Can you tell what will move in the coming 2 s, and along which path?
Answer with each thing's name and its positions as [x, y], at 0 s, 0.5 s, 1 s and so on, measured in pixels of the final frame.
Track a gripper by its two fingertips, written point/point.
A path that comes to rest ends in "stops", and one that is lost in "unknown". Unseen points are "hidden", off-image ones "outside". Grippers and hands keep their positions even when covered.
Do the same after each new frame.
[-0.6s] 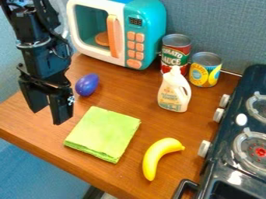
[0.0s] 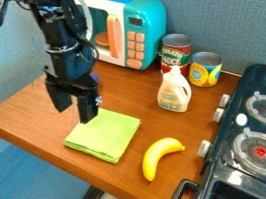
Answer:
green folded cloth: [103, 133] [103, 133] [103, 133] [95, 131] [48, 123]
black robot gripper: [62, 111]/[85, 123] [83, 118]/[107, 127] [85, 128]/[109, 136] [78, 128]/[100, 136] [30, 116]/[52, 124]

